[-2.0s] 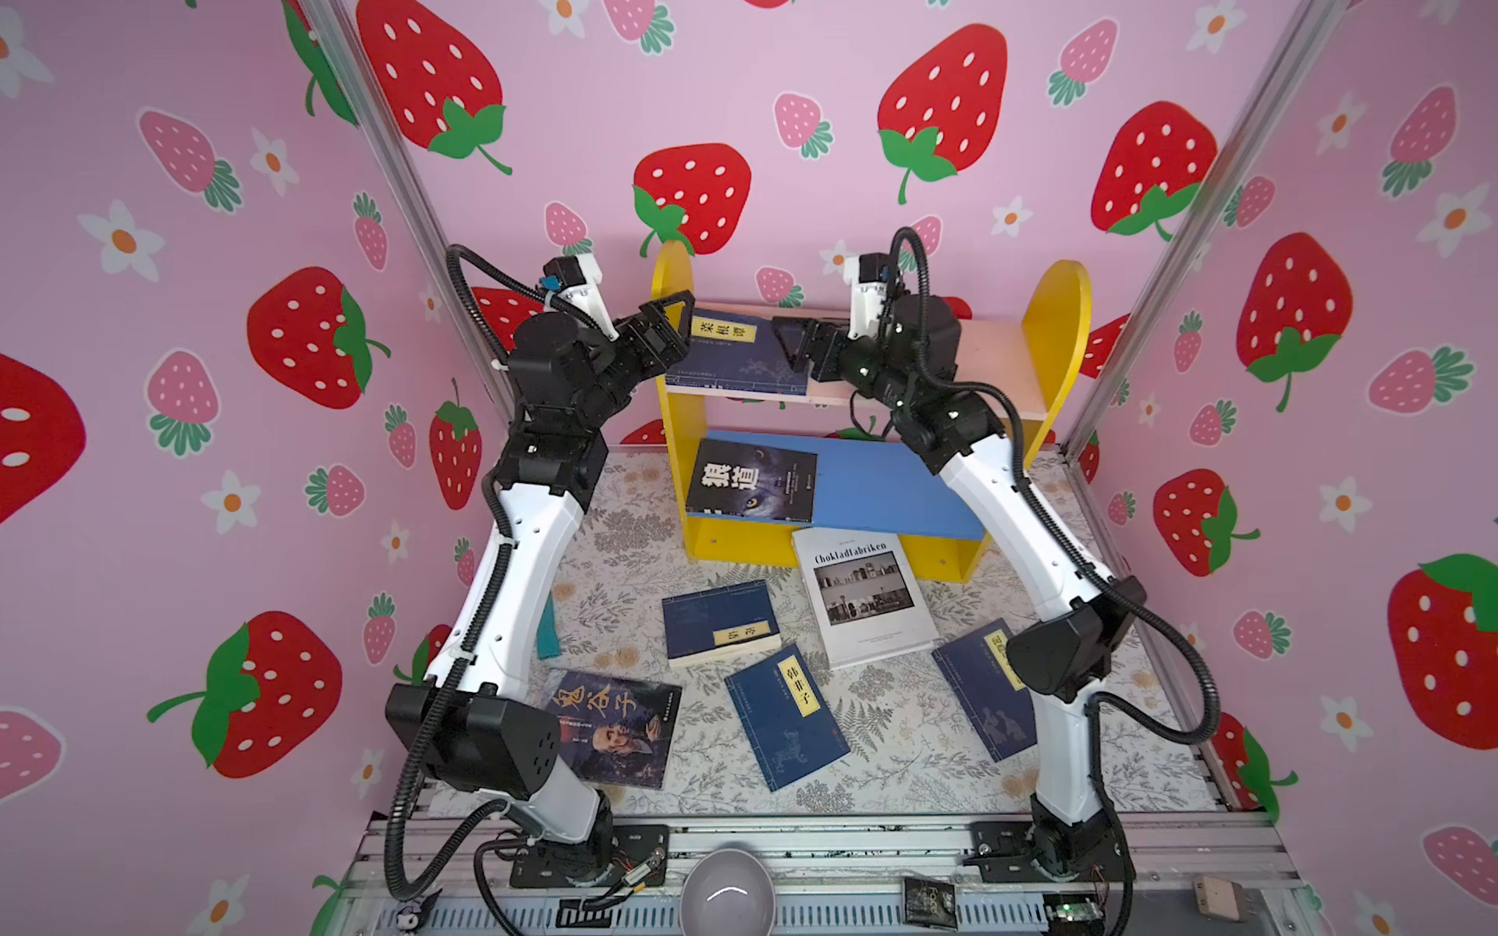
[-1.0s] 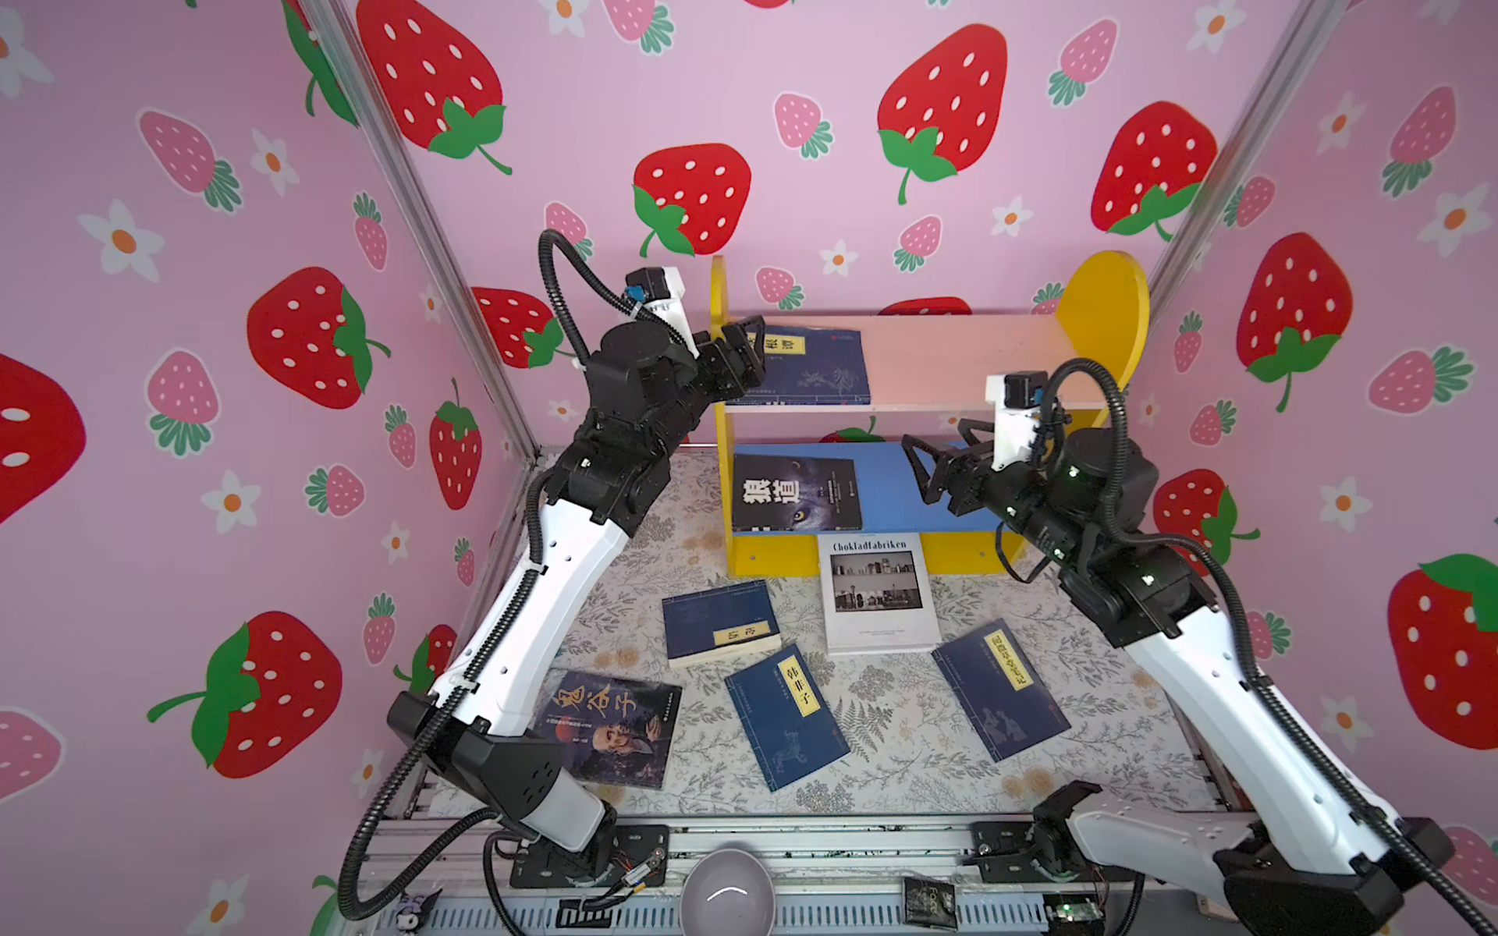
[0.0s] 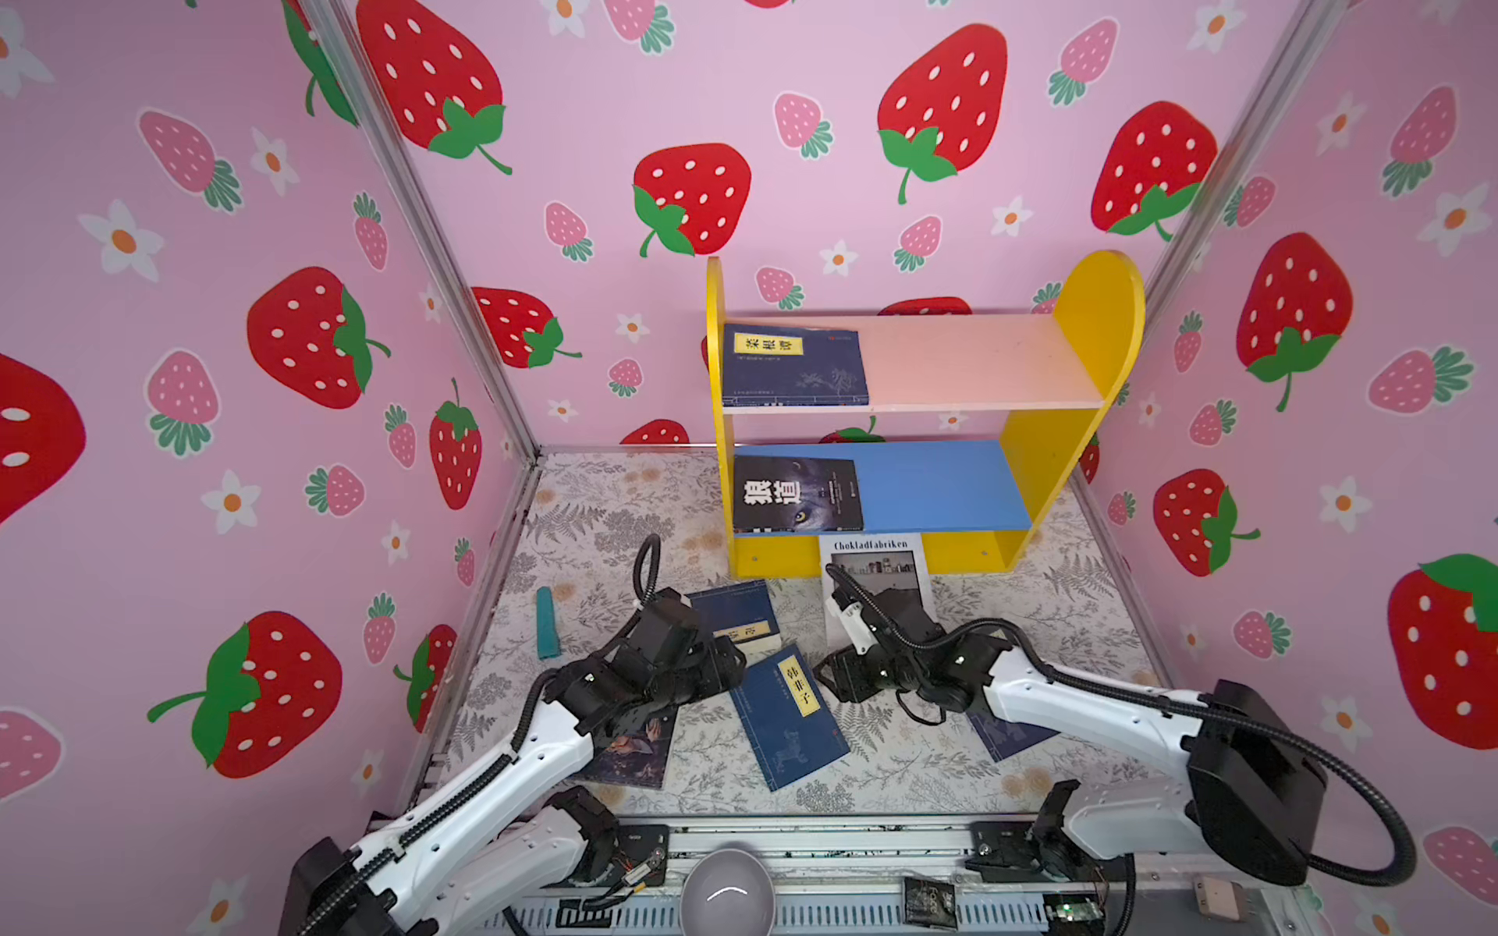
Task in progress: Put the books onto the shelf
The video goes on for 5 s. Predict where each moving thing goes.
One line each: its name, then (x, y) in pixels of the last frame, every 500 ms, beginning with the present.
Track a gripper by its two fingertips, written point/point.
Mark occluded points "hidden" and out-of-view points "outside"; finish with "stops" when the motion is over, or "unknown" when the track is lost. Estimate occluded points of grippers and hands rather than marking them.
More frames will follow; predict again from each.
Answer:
blue book with yellow label: (786, 716) (789, 708) (791, 700) (777, 690) (775, 695) (812, 545) (811, 381) (832, 315) (868, 314) (897, 325) (908, 343)
robot's left gripper: (697, 676)/(743, 659) (730, 725)/(771, 704) (752, 706)/(780, 686) (757, 676)/(769, 667) (754, 676)/(758, 673) (786, 517)/(790, 517) (787, 324)/(792, 324) (778, 301)/(782, 299) (820, 314)/(824, 312) (743, 332)/(774, 313) (783, 344)/(804, 335)
robot's right gripper: (815, 674)/(841, 661) (820, 691)/(833, 685) (815, 680)/(819, 678) (800, 681)/(803, 679) (813, 653)/(834, 643) (926, 449)/(977, 446) (902, 411)/(928, 396) (851, 403)/(845, 401) (863, 378)/(859, 378) (925, 381)/(923, 381) (926, 407)/(924, 406)

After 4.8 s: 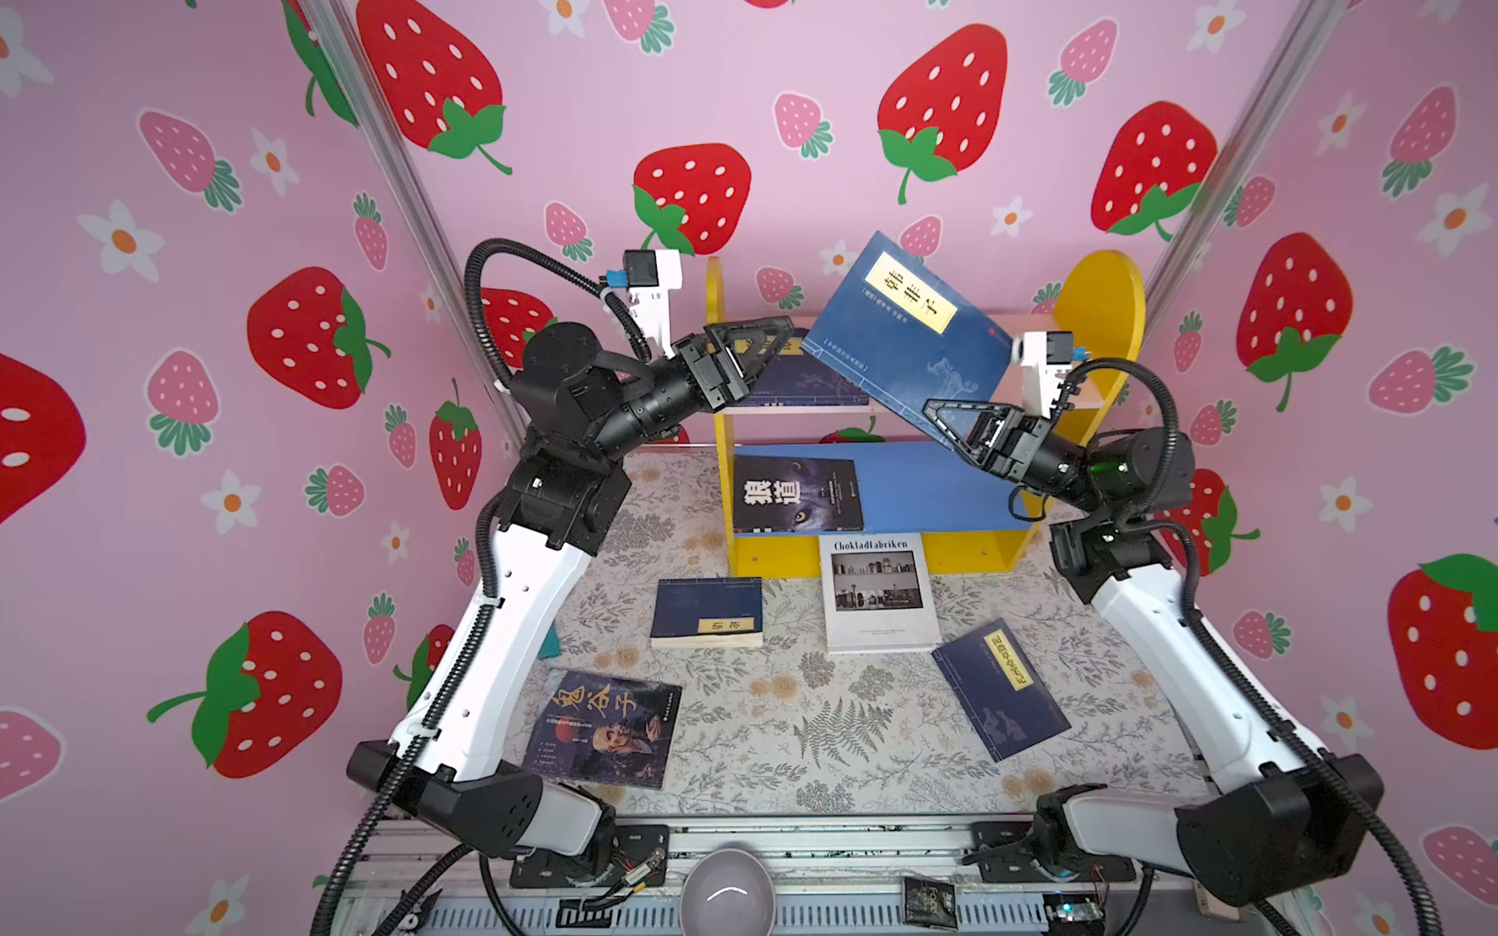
blue book with yellow label: (908, 342) (908, 344) (894, 344) (824, 325) (807, 335) (803, 336) (802, 338) (801, 341) (797, 357) stops
robot's left gripper: (765, 333)/(790, 325) (820, 353)/(834, 347) (824, 353)/(827, 351) (781, 337)/(785, 334) (764, 346)/(768, 342) (764, 348)/(767, 344) (759, 350)/(762, 346) (760, 352)/(763, 348) (733, 372)/(755, 345) (682, 384)/(716, 368) (698, 410)/(737, 413)
robot's right gripper: (928, 403)/(926, 403) (928, 405)/(925, 405) (928, 378)/(919, 381) (924, 320)/(949, 327) (860, 342)/(889, 347) (844, 344)/(871, 348) (840, 344)/(867, 348) (837, 347)/(867, 350) (836, 351)/(866, 353) (817, 355)/(858, 355) (819, 380)/(873, 365)

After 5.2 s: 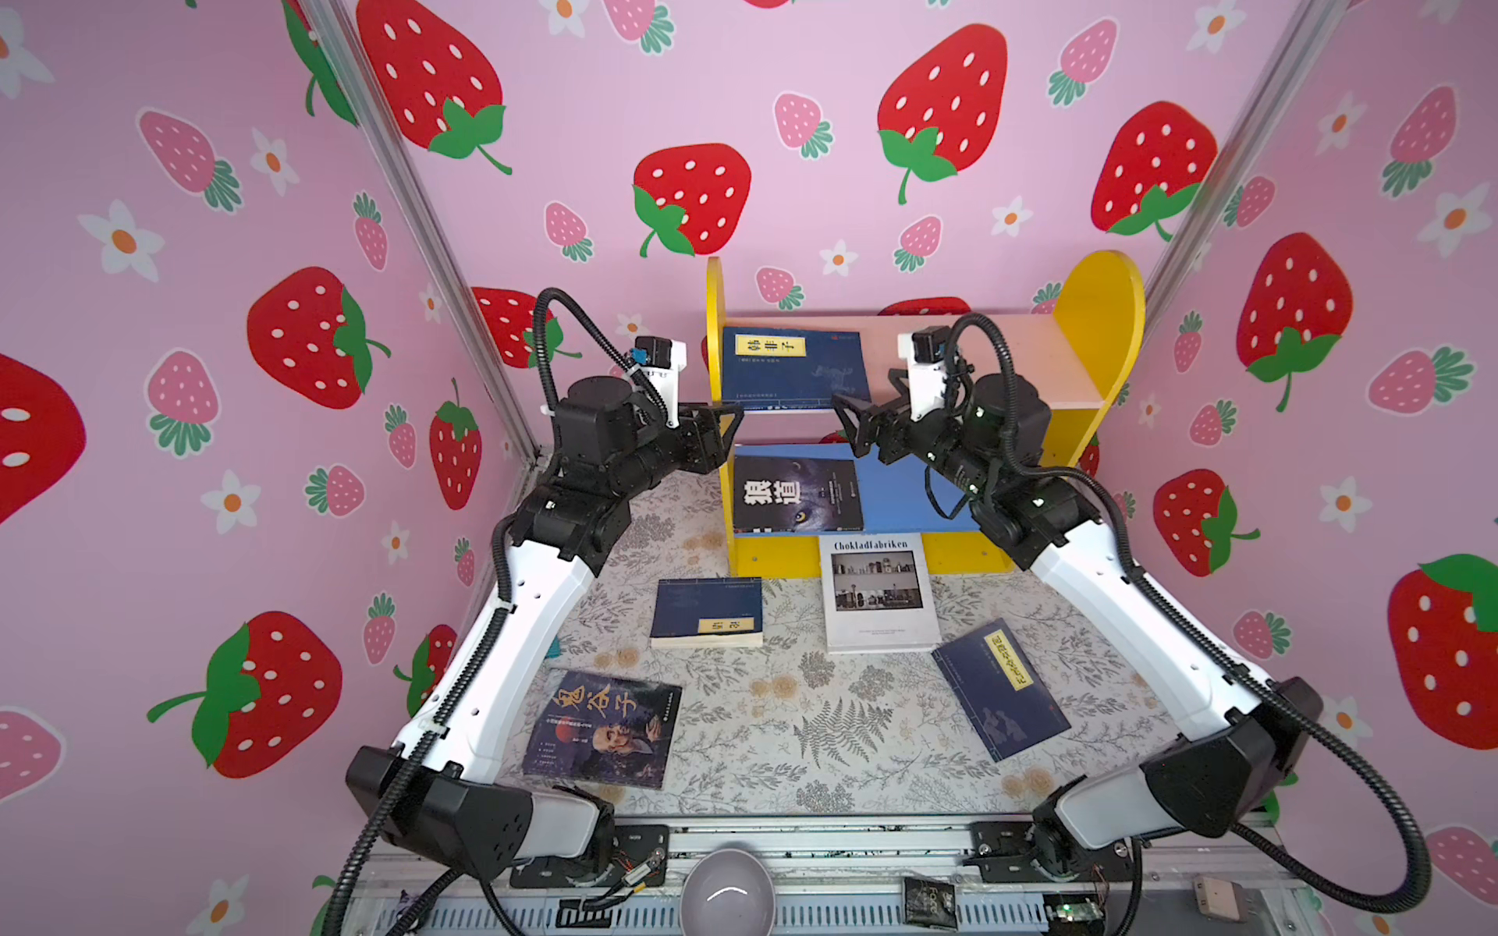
robot's left gripper: (711, 407)/(743, 411) (717, 405)/(743, 409) (715, 404)/(739, 407) (705, 404)/(730, 407) (639, 533)/(680, 518) (639, 619)/(672, 594) (646, 601)/(674, 577) (659, 595)/(682, 575) (678, 558)/(689, 546) (697, 587)/(704, 580) (702, 585)/(704, 583)
robot's right gripper: (834, 398)/(887, 374) (829, 410)/(872, 385) (835, 400)/(864, 383) (835, 400)/(864, 382) (875, 446)/(923, 425) (823, 587)/(859, 581) (755, 601)/(786, 597) (734, 617)/(760, 614) (742, 615)/(769, 612) (753, 612)/(780, 610) (757, 584)/(790, 576)

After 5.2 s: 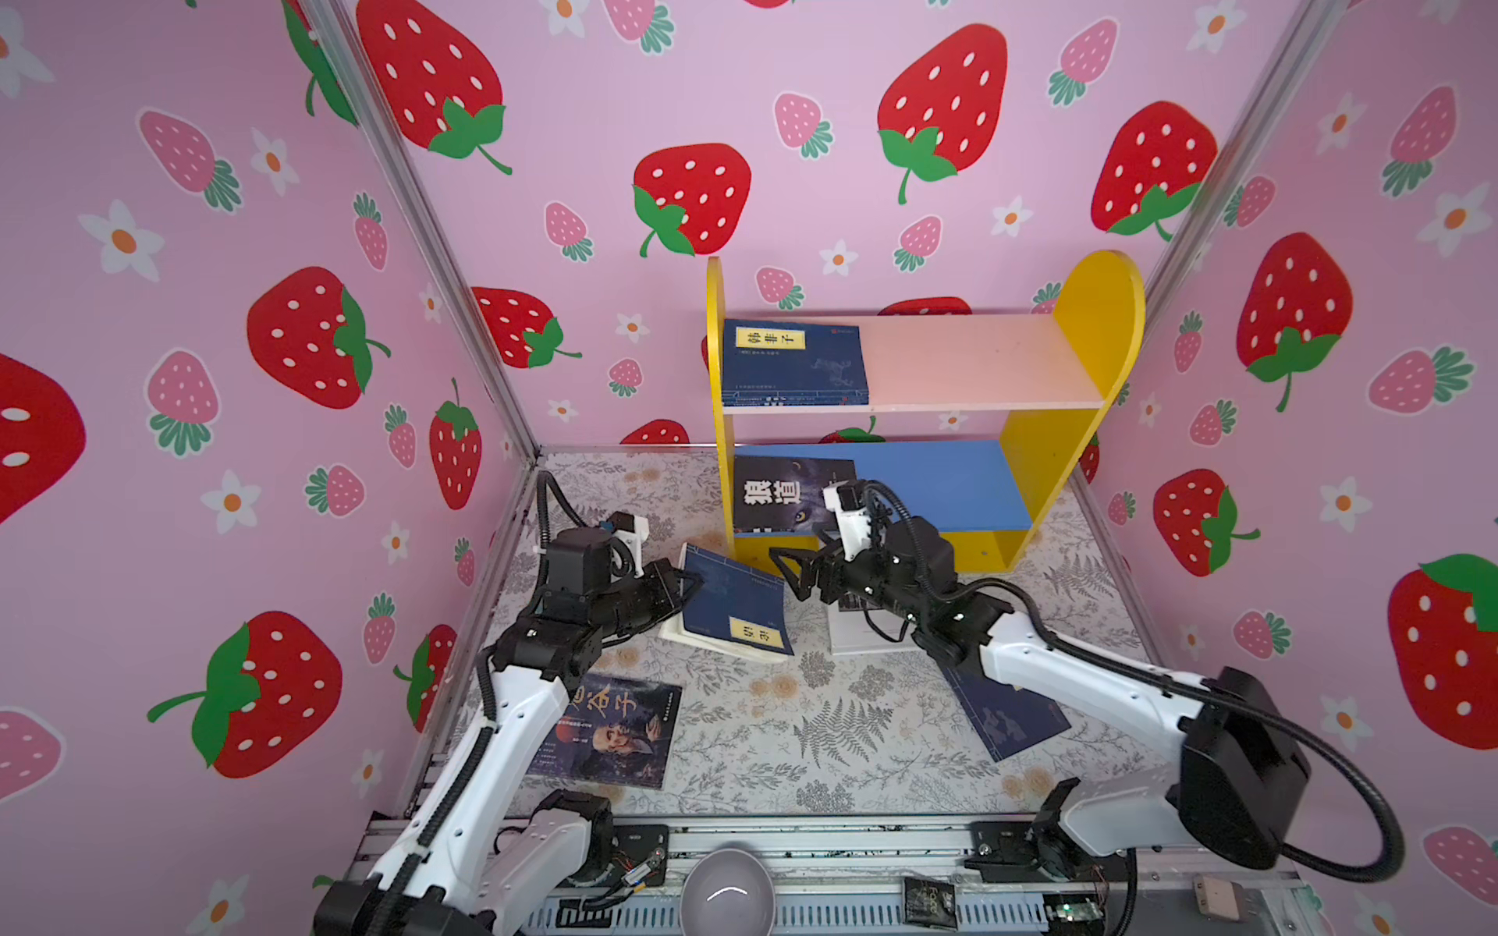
thick blue book with yellow label: (730, 604) (752, 570) (767, 550) (780, 516) (784, 518) (784, 535) (784, 552) (779, 571) (772, 578) (756, 476) (760, 397)
robot's left gripper: (699, 582)/(701, 580) (701, 536)/(703, 536) (717, 525)/(719, 526) (722, 487)/(724, 488) (714, 478)/(728, 484) (617, 467)/(671, 486) (739, 507)/(776, 537) (738, 526)/(775, 554) (768, 542)/(783, 556) (776, 523)/(780, 527) (682, 307)/(687, 305)
robot's right gripper: (773, 551)/(813, 528) (821, 572)/(837, 533) (835, 577)/(829, 531) (814, 570)/(807, 548) (809, 549)/(807, 545) (832, 509)/(833, 504) (834, 561)/(835, 557) (834, 578)/(834, 574) (832, 584)/(832, 579) (828, 544)/(836, 517) (885, 441)/(900, 422)

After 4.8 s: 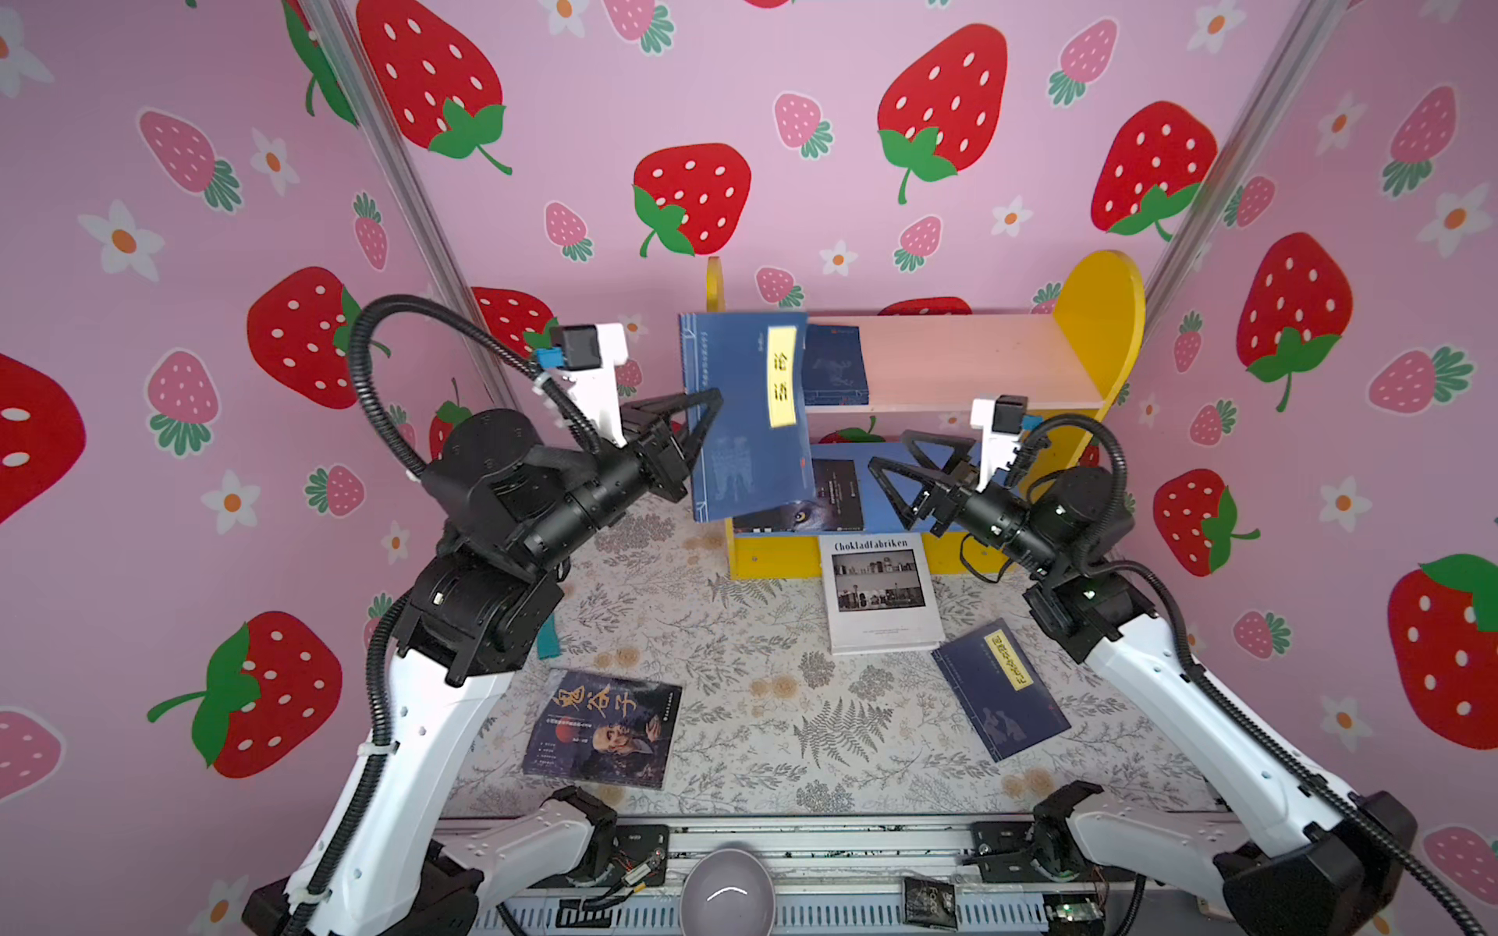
thick blue book with yellow label: (747, 414) (780, 370) (813, 326) (848, 328) (875, 354) (877, 364) (857, 341) (826, 301) (800, 309) (794, 321) (797, 329)
robot's left gripper: (716, 394)/(722, 395) (753, 306)/(756, 303) (786, 318)/(789, 316) (758, 347)/(794, 336) (735, 378)/(766, 378) (766, 382)/(789, 383) (787, 367)/(789, 366) (770, 331)/(773, 328) (760, 339)/(763, 335) (753, 353)/(756, 349) (756, 360)/(758, 356)
robot's right gripper: (871, 461)/(901, 437) (826, 436)/(824, 423) (841, 392)/(837, 389) (878, 384)/(877, 384) (911, 425)/(909, 424) (918, 432)/(916, 431) (902, 413)/(899, 413) (911, 324)/(922, 329) (870, 342)/(895, 345) (865, 342)/(891, 344) (849, 349)/(875, 349)

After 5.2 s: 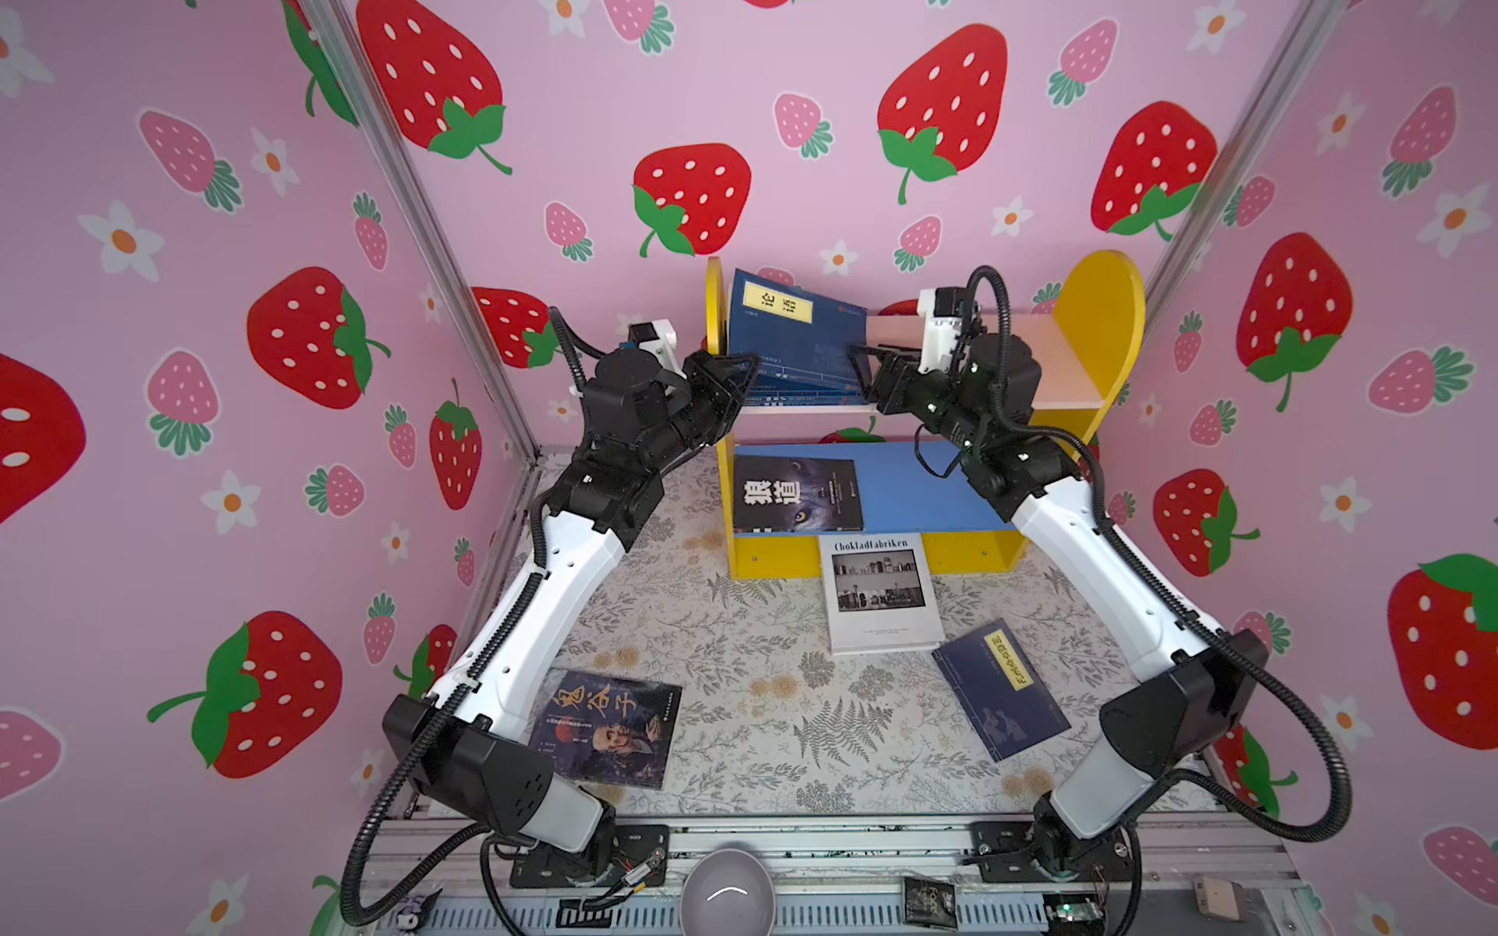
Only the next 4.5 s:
navy book with yellow label: (1002, 690) (1002, 690) (1002, 690) (1002, 690) (1002, 690) (1002, 690) (993, 695) (986, 694) (965, 690) (950, 686)
robot's left gripper: (756, 362)/(758, 358) (746, 374)/(753, 356) (685, 391)/(696, 364) (655, 456)/(696, 431) (756, 612)/(805, 607) (862, 680)/(915, 677) (897, 699)/(946, 685) (905, 698)/(951, 679) (917, 690)/(957, 667) (927, 685)/(945, 672)
robot's right gripper: (850, 349)/(876, 349) (844, 353)/(868, 352) (843, 353)/(868, 352) (864, 361)/(908, 352) (941, 548)/(990, 556) (1008, 617)/(1054, 643) (991, 654)/(1027, 676) (984, 651)/(1013, 669) (963, 658)/(989, 674) (954, 658)/(980, 674)

